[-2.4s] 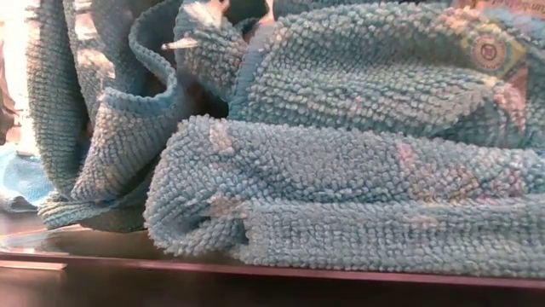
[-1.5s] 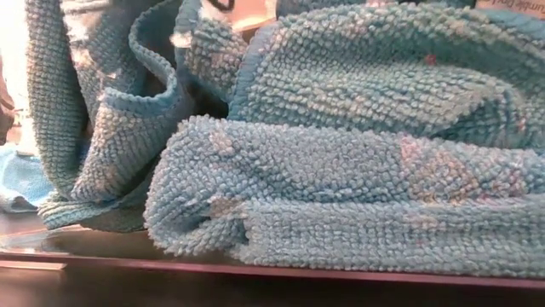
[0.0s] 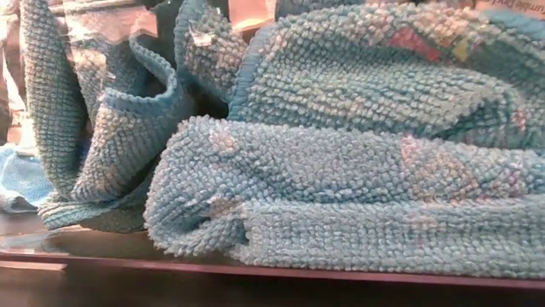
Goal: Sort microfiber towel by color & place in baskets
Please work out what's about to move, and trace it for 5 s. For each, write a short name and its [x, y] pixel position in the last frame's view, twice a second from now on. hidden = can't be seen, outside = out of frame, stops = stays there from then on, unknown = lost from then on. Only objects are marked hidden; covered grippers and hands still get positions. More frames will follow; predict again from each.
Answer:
light blue microfiber towel: [27, 180] [27, 180] [27, 180] [26, 176] [25, 155] [24, 128] hidden hidden hidden hidden hidden

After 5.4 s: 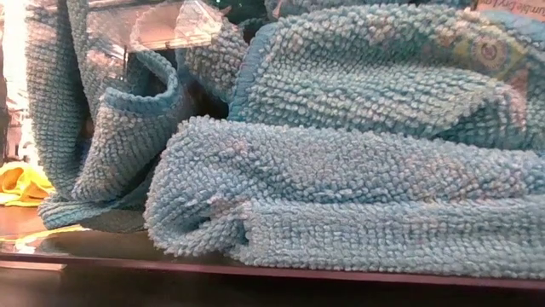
clear plastic bin of blue towels: [294, 124] [292, 129] [295, 132] [309, 132] [317, 132] [317, 132] [316, 133] [311, 136] [310, 132] stops

